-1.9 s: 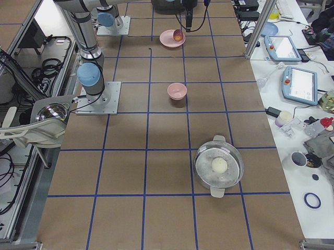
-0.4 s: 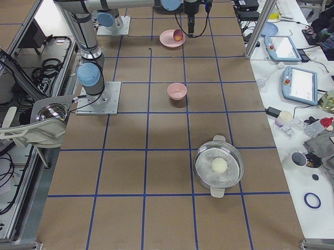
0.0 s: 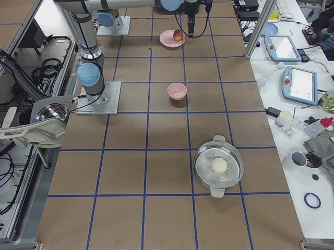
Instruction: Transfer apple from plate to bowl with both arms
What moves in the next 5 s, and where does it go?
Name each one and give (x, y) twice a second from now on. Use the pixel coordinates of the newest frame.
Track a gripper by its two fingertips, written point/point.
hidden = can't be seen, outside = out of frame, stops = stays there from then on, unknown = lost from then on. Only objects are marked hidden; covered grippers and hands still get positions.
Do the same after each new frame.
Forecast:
small pink bowl: (177, 91) (177, 91) (177, 91) (177, 91) (177, 91) (178, 92) (179, 89) (179, 77) (179, 66) (179, 62) (178, 63)
robot's left gripper: outside outside outside outside outside/(183, 1) (181, 10)/(182, 17) (179, 25)/(181, 31) (179, 30)/(179, 37) (179, 32)/(179, 37) (182, 28)/(182, 32) (183, 27)/(183, 31)
robot's right gripper: (191, 27)/(191, 38) (191, 28)/(191, 38) (193, 34)/(193, 45) (193, 68)/(192, 80) (182, 88)/(182, 99) (178, 95)/(178, 102) (180, 99)/(180, 99) (186, 85)/(186, 85) (181, 68)/(181, 68) (178, 67)/(177, 69) (186, 52)/(186, 62)

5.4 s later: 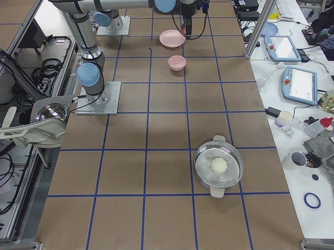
red apple: (185, 28) (184, 38) (182, 47) (180, 55) (178, 58) (177, 60) stops
robot's left gripper: (187, 27)/(188, 31) (182, 39)/(185, 42) (182, 47)/(186, 50) (180, 54)/(184, 57) (178, 55)/(181, 58) (177, 56)/(180, 60) (176, 56)/(180, 60) (181, 47)/(185, 52) (185, 25)/(188, 29) outside outside

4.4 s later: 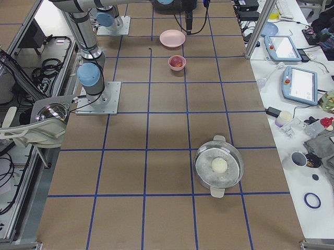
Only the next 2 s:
robot's left gripper: outside/(187, 3) outside stops

